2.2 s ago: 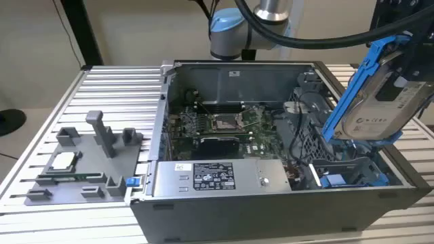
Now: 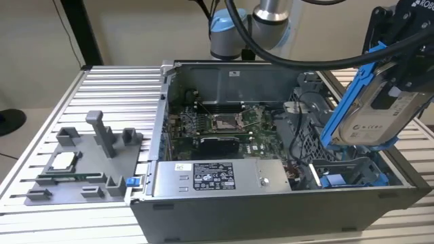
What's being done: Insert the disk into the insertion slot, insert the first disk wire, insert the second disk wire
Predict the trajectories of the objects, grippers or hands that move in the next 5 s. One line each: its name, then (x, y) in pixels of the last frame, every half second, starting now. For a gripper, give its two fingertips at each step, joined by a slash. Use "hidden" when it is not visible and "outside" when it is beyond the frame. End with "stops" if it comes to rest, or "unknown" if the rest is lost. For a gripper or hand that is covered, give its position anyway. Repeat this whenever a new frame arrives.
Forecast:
hard disk in blue caddy: (380, 101) (376, 108) (373, 115) (370, 120) (367, 125) (365, 129) (362, 133) (360, 136) (359, 136) (358, 137) (357, 139)
gripper: (371, 102)/(371, 102) (369, 109)/(369, 109) (368, 115)/(368, 115) (369, 119)/(369, 119) (366, 123)/(366, 123) (365, 128)/(365, 128) (363, 132)/(363, 132) (360, 133)/(360, 133) (358, 132)/(358, 132) stops

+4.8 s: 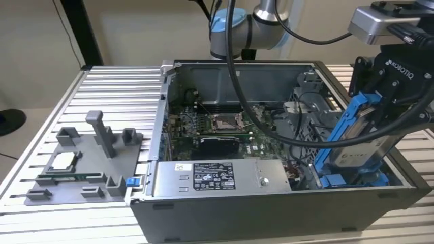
hard disk in blue caddy: (357, 138) (356, 141) (354, 144) (354, 145) (353, 146) (353, 146) (352, 147) (350, 149) (348, 152) (345, 155) (343, 158)
gripper: (356, 134)/(356, 134) (356, 136)/(356, 136) (354, 139)/(354, 139) (351, 143)/(351, 143) (349, 145)/(349, 145) (349, 145)/(349, 145) (351, 142)/(351, 142) (351, 141)/(351, 141) (347, 144)/(347, 144) (343, 148)/(343, 148) (341, 151)/(341, 151)

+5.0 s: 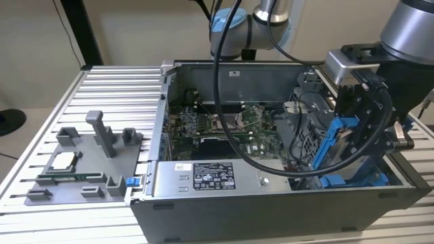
hard disk in blue caddy: (343, 158) (342, 161) (341, 163) (339, 166) (338, 169) (336, 177) (334, 182) stops
gripper: (341, 151)/(341, 151) (339, 154)/(339, 154) (338, 155)/(338, 155) (338, 156)/(338, 156) (337, 156)/(337, 156) (330, 133)/(353, 173) (329, 133)/(353, 174) (329, 134)/(352, 175) (329, 134)/(352, 175) (330, 133)/(354, 173) (333, 127)/(358, 168)

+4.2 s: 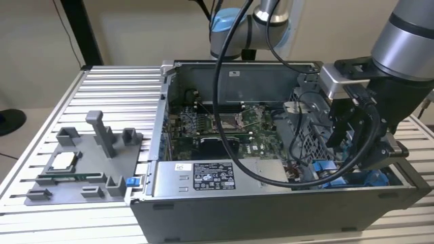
gripper: (329, 134)/(352, 175) (331, 131)/(355, 171) (335, 124)/(361, 165) (338, 118)/(365, 159) (340, 114)/(368, 156) (343, 114)/(372, 155) (348, 114)/(377, 156) (344, 110)/(370, 151) (341, 108)/(366, 150) (341, 110)/(365, 151) (339, 110)/(362, 152)

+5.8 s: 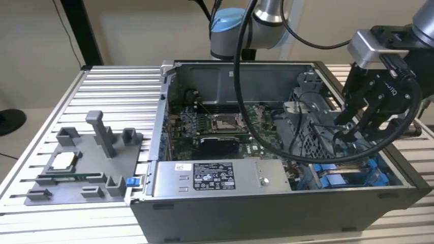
gripper: (336, 106)/(357, 148) (337, 102)/(354, 145) (338, 101)/(355, 146) (340, 102)/(357, 148) (342, 103)/(359, 149) (347, 130)/(348, 133) (347, 132)/(347, 132) (346, 133)/(346, 133) (343, 107)/(361, 154) stops

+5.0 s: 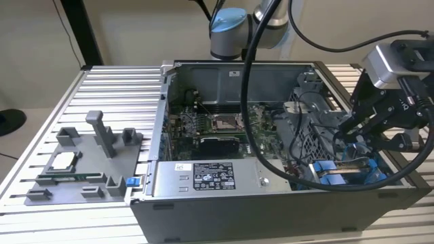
black disk wire with connector: (335, 129) (335, 129) (335, 130) (334, 132) (335, 134) (336, 136) (337, 139) (338, 141) (339, 145) (339, 148) (340, 149)
gripper: (342, 108)/(359, 155) (344, 133)/(344, 133) (344, 133)/(344, 133) (345, 135)/(345, 135) (347, 139)/(347, 139) (348, 144)/(348, 144) (350, 148)/(350, 148) (352, 154)/(352, 154) (355, 160)/(355, 160) (357, 164)/(357, 164) (357, 164)/(357, 164)

